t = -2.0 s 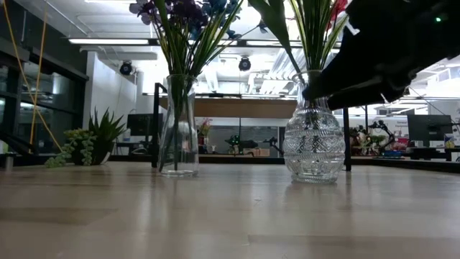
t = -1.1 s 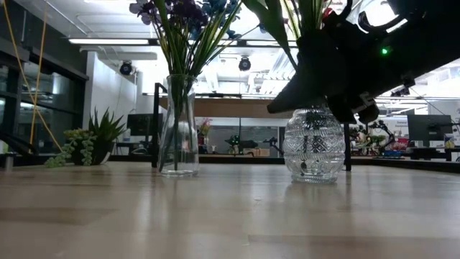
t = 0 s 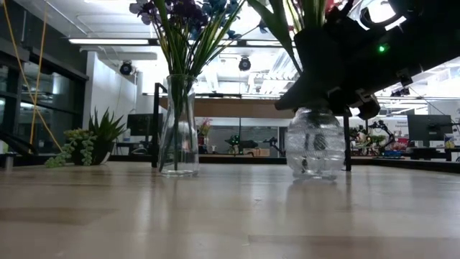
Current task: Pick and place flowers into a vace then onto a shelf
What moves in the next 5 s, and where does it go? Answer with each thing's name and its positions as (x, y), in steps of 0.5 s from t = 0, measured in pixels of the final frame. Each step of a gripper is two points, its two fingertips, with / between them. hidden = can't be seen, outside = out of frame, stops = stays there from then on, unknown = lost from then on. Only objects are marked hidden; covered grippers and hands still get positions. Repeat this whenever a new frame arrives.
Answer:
round cut-glass vase: (315, 129) (323, 127) (331, 104) (365, 21) (403, 2) (410, 0) hidden hidden hidden hidden (309, 0)
robot's right gripper: (278, 117)/(293, 123) (284, 112)/(294, 117) (290, 92)/(299, 99) (318, 9)/(325, 22) outside outside outside outside outside outside outside

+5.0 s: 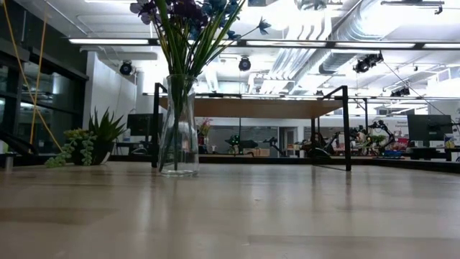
round cut-glass vase: (309, 0) (304, 5) (303, 26) (303, 49) (304, 62) (303, 66) (298, 75) (297, 78) stops
robot's right gripper: outside outside (280, 19)/(288, 23) (284, 46)/(292, 49) (285, 54)/(293, 57) (285, 57)/(293, 60) (280, 68)/(288, 70) (278, 73)/(287, 75) (277, 75)/(289, 78) stops

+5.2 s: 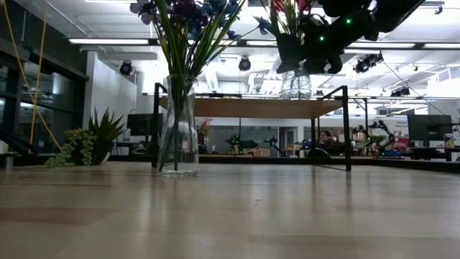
robot's right gripper: (276, 78)/(289, 80) (275, 79)/(287, 81) (274, 79)/(287, 81) (271, 79)/(286, 81) (271, 77)/(287, 80) (271, 80)/(289, 83) (270, 71)/(287, 73) (273, 74)/(290, 76) (285, 68)/(302, 68) (300, 62)/(317, 64) (326, 41)/(338, 52)

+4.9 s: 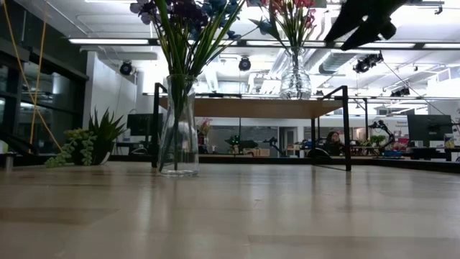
robot's left gripper: outside outside outside outside outside (30, 104)/(69, 90) (117, 110)/(160, 108) (50, 122)/(90, 129) (89, 70)/(135, 39) (15, 49)/outside (84, 93)/(114, 63)
robot's right gripper: (320, 54)/(335, 59) outside/(347, 23) outside outside outside outside outside outside outside outside outside

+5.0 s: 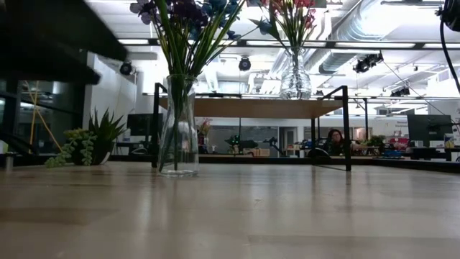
robot's left gripper: (90, 91)/(121, 63) (120, 84)/(155, 68) (119, 91)/(154, 79) (134, 96)/(171, 87) (145, 96)/(182, 88) (157, 103)/(193, 92) (168, 98)/(202, 90) (166, 105)/(200, 101) (171, 107)/(204, 104) (166, 121)/(198, 118) (170, 118)/(202, 115)

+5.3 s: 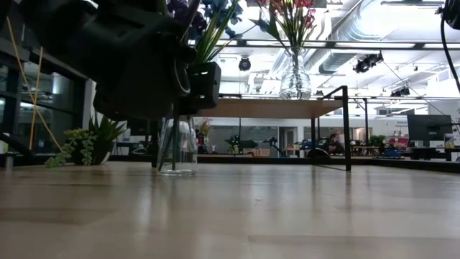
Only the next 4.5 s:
smooth tapered glass vase: (178, 127) (175, 127) (172, 118) (172, 65) (172, 12) hidden hidden (192, 0) (176, 0) (157, 0)
robot's left gripper: (172, 118)/(203, 115) (174, 120)/(197, 119) (172, 117)/(195, 116) (175, 81)/(199, 80) (170, 16)/(192, 3) outside outside outside outside outside

